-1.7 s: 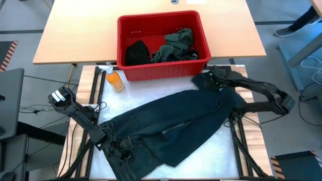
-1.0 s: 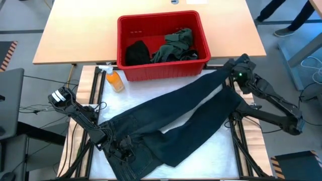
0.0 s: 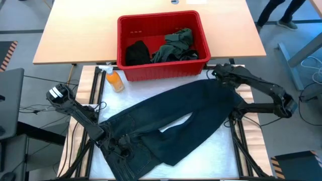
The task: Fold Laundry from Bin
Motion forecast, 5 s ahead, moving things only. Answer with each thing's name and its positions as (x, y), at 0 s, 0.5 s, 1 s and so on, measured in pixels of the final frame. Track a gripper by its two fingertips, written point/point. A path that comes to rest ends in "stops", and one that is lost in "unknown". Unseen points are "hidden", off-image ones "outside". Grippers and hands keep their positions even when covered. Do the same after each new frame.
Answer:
dark blue jeans: (166, 125) (166, 124) (166, 124) (167, 124) (168, 125) (168, 127) (169, 129) (166, 126) (162, 119) (168, 125) (169, 130)
left gripper: (127, 149)/(123, 154) (124, 137)/(116, 143) (128, 130)/(119, 136) (138, 126)/(130, 130) (141, 127)/(135, 131) (139, 133)/(134, 136) (137, 138)/(134, 141) (128, 132)/(125, 134) (117, 117)/(115, 119) (135, 135)/(132, 137) (142, 147)/(140, 150)
right gripper: (219, 83)/(223, 86) (215, 80)/(220, 85) (211, 80)/(216, 85) (205, 81)/(211, 87) (201, 83)/(206, 88) (198, 84)/(202, 89) (195, 86)/(198, 89) (200, 74)/(202, 77) (210, 65)/(211, 68) (219, 78)/(221, 81) (222, 87)/(223, 90)

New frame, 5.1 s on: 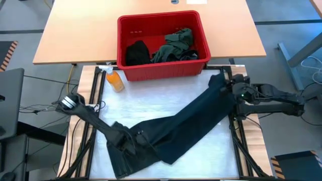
dark blue jeans: (169, 131) (167, 133) (165, 135) (159, 136) stops
left gripper: (143, 149)/(140, 151) (142, 155)/(139, 157) (140, 160)/(137, 163) (130, 162)/(127, 164) (128, 163)/(125, 165) stops
right gripper: (222, 88)/(223, 91) (220, 90)/(222, 94) (218, 93)/(220, 97) (209, 84)/(215, 90) (195, 93)/(202, 98) (196, 98)/(201, 101) (210, 95)/(214, 98) (220, 92)/(223, 95) (215, 87)/(222, 91) (210, 86)/(219, 91) (212, 88)/(220, 93)

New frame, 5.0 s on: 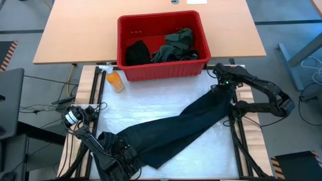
left gripper: (128, 163)/(125, 165) (128, 163)/(125, 165) (128, 163)/(125, 165) (127, 162)/(124, 165) (127, 162)/(124, 164) (126, 162)/(123, 165) (126, 162)/(123, 165) (126, 163)/(123, 165) (126, 163)/(123, 165) (125, 162)/(122, 165) (121, 157)/(118, 159)
right gripper: (212, 88)/(220, 93) (209, 90)/(218, 96) (209, 93)/(217, 97) (223, 93)/(227, 97) (228, 94)/(230, 97) (229, 90)/(231, 94) (220, 91)/(226, 96) (206, 100)/(214, 104) (204, 102)/(212, 105) (206, 104)/(212, 106) (209, 101)/(212, 103)

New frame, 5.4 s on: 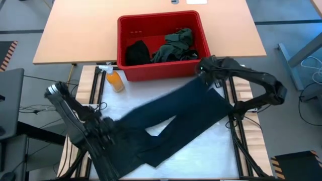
dark blue jeans: (154, 129) (154, 132) (158, 133) (158, 135) (157, 137) (157, 137) (158, 135) (161, 137) (160, 137) (160, 134) (163, 129)
left gripper: (112, 141)/(109, 144) (119, 149)/(116, 152) (122, 163)/(119, 165) (113, 161)/(110, 163) (112, 163)/(109, 166) (112, 164)/(109, 167) (113, 160)/(110, 162) (112, 161)/(109, 164) (115, 169)/(112, 171) (115, 170)/(111, 172) (113, 164)/(110, 166)
right gripper: (206, 82)/(209, 84) (207, 96)/(210, 98) (209, 107)/(212, 109) (212, 106)/(215, 108) (210, 108)/(213, 110) (207, 110)/(211, 112) (207, 112)/(211, 113) (205, 113)/(210, 115) (201, 108)/(204, 110) (200, 100)/(203, 102) (209, 85)/(213, 87)

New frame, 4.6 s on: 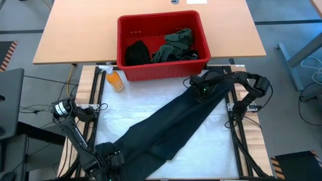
dark blue jeans: (160, 133) (163, 128) (165, 126) (165, 126) (165, 126) (165, 126) (165, 126) (165, 126) (165, 129) (166, 133) (166, 135)
left gripper: (114, 169)/(111, 172) (113, 163)/(110, 166) (114, 160)/(107, 164) (115, 155)/(106, 160) (119, 151)/(110, 156) (120, 149)/(113, 154) (119, 149)/(114, 153) (113, 145)/(109, 148) (116, 157)/(112, 160) (120, 170)/(116, 172) (121, 177)/(117, 179)
right gripper: (200, 99)/(203, 101) (208, 89)/(213, 92) (198, 112)/(205, 115) (180, 128)/(188, 131) (178, 130)/(186, 132) (180, 132)/(188, 133) (179, 129)/(187, 128) (182, 125)/(190, 125) (188, 125)/(196, 126) (195, 126)/(203, 127) (203, 129)/(211, 131)

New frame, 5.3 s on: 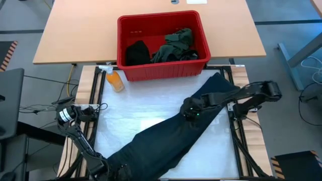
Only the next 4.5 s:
left gripper: (121, 176)/(117, 179) (119, 170)/(113, 173) (122, 161)/(114, 166) (128, 153)/(119, 159) (127, 152)/(119, 158) (126, 153)/(120, 158) (124, 155)/(121, 158) (124, 155)/(121, 157) (123, 156)/(120, 159) (122, 153)/(118, 155)
right gripper: (189, 122)/(197, 124) (189, 117)/(198, 120) (190, 114)/(198, 117) (191, 114)/(199, 116) (193, 114)/(201, 116) (196, 112)/(205, 115) (194, 106)/(203, 109) (193, 101)/(202, 104) (197, 105)/(203, 107) (198, 102)/(202, 104)

